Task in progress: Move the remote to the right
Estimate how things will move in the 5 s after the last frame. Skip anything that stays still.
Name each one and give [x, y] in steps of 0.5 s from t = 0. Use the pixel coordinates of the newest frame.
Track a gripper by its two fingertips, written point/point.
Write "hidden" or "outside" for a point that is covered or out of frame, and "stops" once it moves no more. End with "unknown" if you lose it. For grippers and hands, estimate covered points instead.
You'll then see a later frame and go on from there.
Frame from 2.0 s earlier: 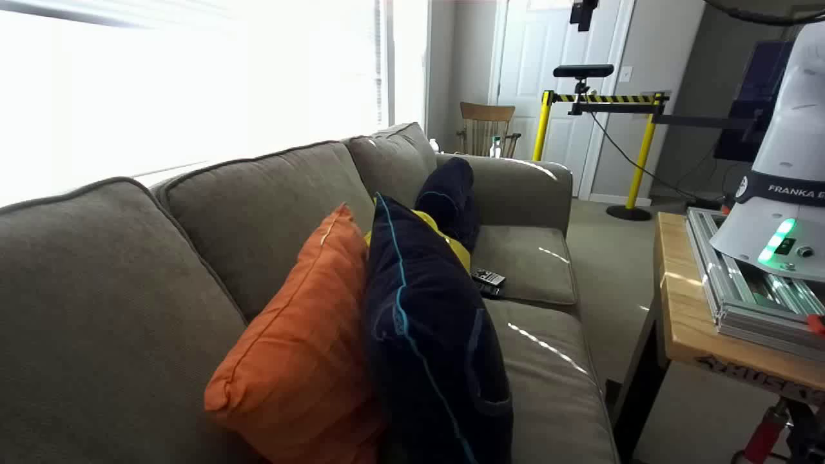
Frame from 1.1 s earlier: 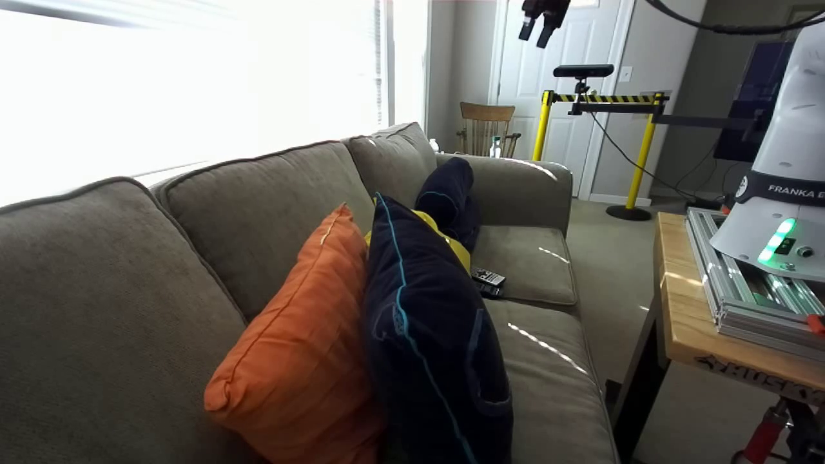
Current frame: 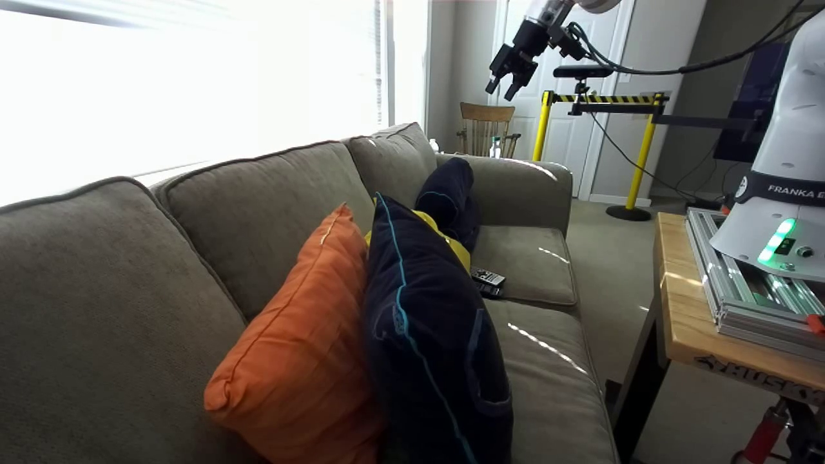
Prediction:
gripper: [506, 99]/[489, 93] [507, 124]/[497, 124] [521, 159]/[523, 165] [519, 183]/[515, 194] [518, 191]/[511, 204] [520, 208]/[518, 221] [521, 227]/[515, 239] [518, 246]/[510, 258] [516, 246]/[508, 259] [509, 254]/[502, 267] [503, 265]/[498, 278]

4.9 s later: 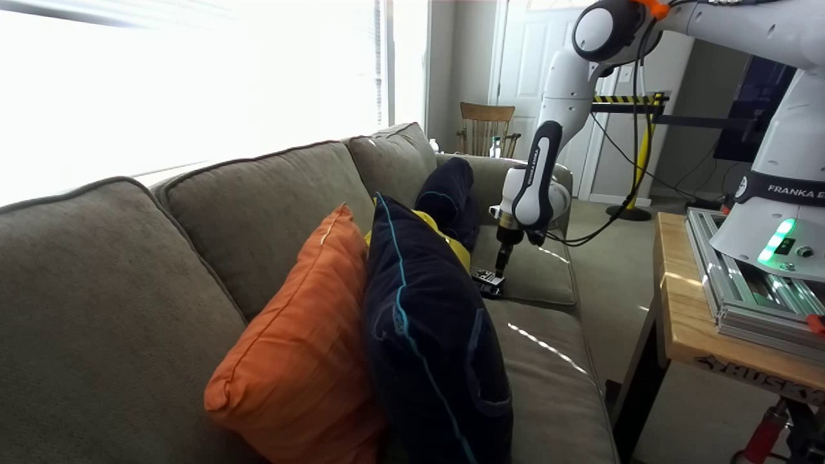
gray remote control: [481, 275] [481, 275] [482, 276] [488, 268] [497, 258] [505, 249] [501, 249] [496, 247] [492, 252] stops
gripper: [505, 264]/[499, 277] [496, 271]/[492, 284] [494, 276]/[491, 286] [493, 270]/[490, 278] [505, 247]/[502, 256] [519, 244]/[513, 251] [515, 247]/[506, 251] [511, 242]/[502, 247] [508, 242]/[495, 245] [514, 245]/[494, 245] [511, 246]/[488, 248]

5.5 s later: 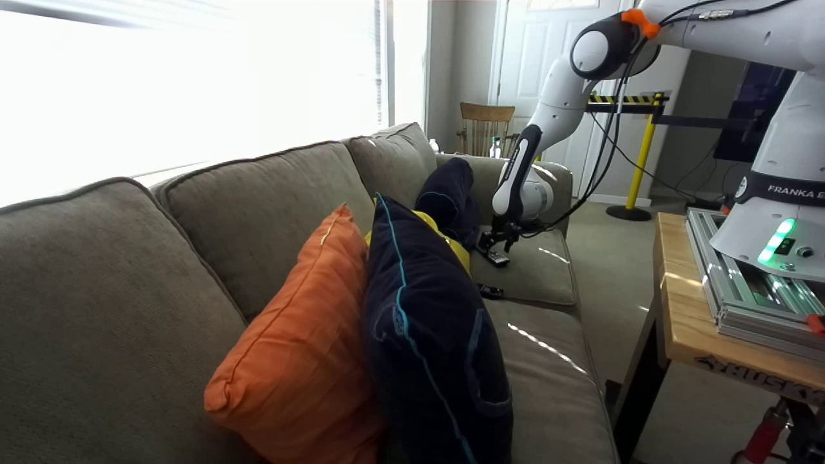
gripper: [506, 251]/[486, 257] [510, 252]/[492, 259] [506, 259]/[489, 265] [500, 259]/[488, 261] [503, 250]/[489, 250] [502, 252]/[484, 251] [506, 251]/[482, 250] [504, 248]/[481, 252] [510, 249]/[492, 257] [515, 252]/[503, 262] [509, 259]/[500, 269]

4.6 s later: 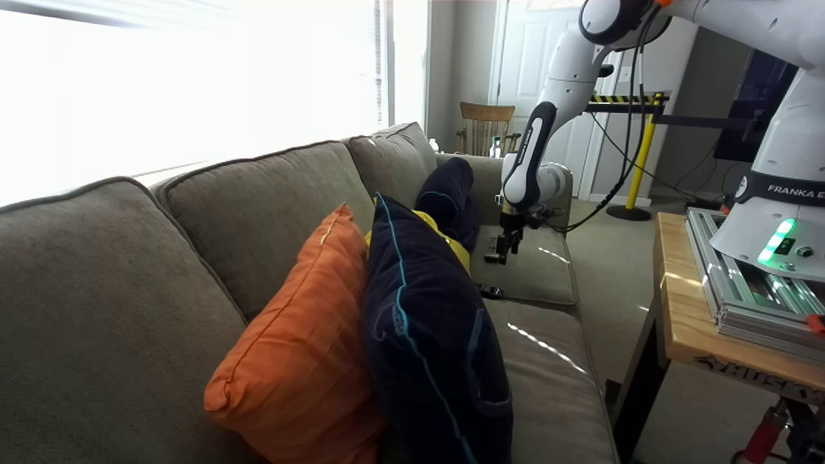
gripper: [514, 254]/[503, 264] [508, 261]/[499, 271] [506, 271]/[496, 280] [502, 278]/[493, 288] [492, 284]/[484, 294] [487, 293]/[482, 300] [486, 288]/[481, 296] [494, 257]/[488, 266] [497, 262]/[485, 274] [504, 274]/[494, 288] [503, 282]/[493, 296]

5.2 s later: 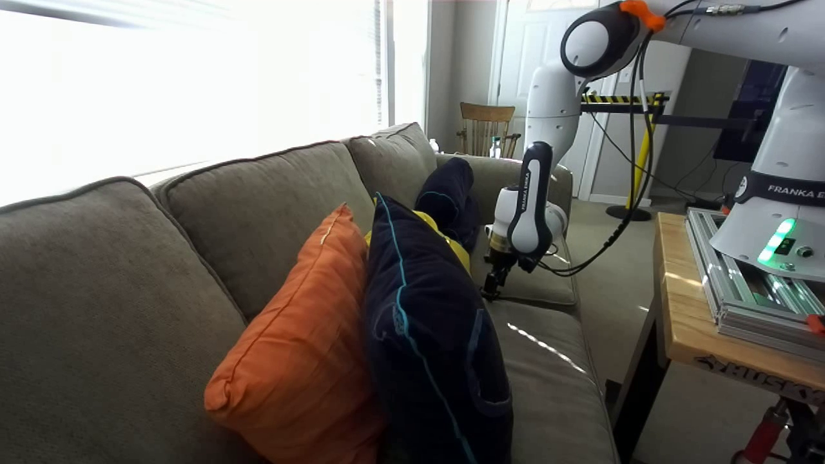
black remote control: [473, 290] [473, 289] [473, 289] [475, 289] [477, 289] [477, 289] [477, 289] [477, 289] [478, 289] [480, 286] [489, 276]
gripper: [500, 286]/[490, 300] [495, 293]/[487, 303] [495, 290]/[488, 298] [515, 257]/[507, 264] [506, 236]/[494, 244] [499, 260]/[488, 271] [500, 275]/[493, 287] [493, 281]/[486, 294] [486, 288]/[482, 297] [486, 289]/[482, 296] [498, 273]/[492, 281]

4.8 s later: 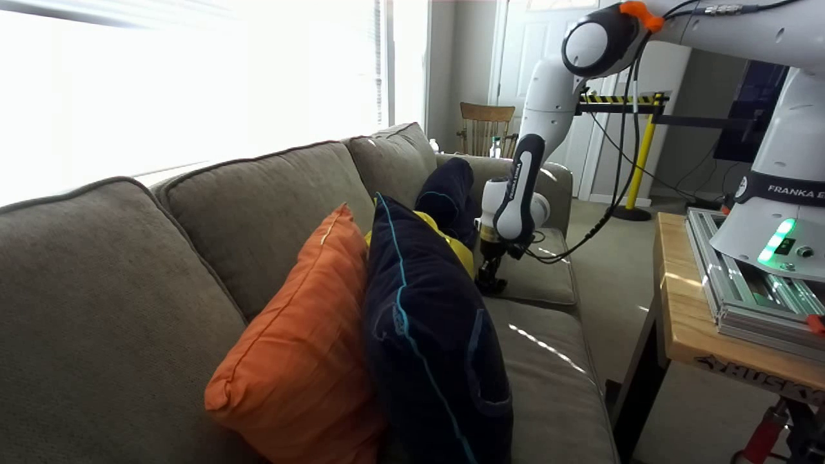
black remote control: [482, 282] [499, 266] [510, 252] [510, 243] [503, 238] [504, 237] [512, 242] [520, 251] [523, 260] stops
gripper: [491, 282]/[485, 290] [514, 262]/[509, 270] [533, 243]/[527, 251] [538, 241]/[528, 248] [526, 240]/[513, 244] [516, 242]/[502, 244] [519, 248]/[505, 248] [530, 263]/[515, 262] [537, 265]/[512, 264] [537, 265]/[511, 265] [541, 271]/[514, 272]

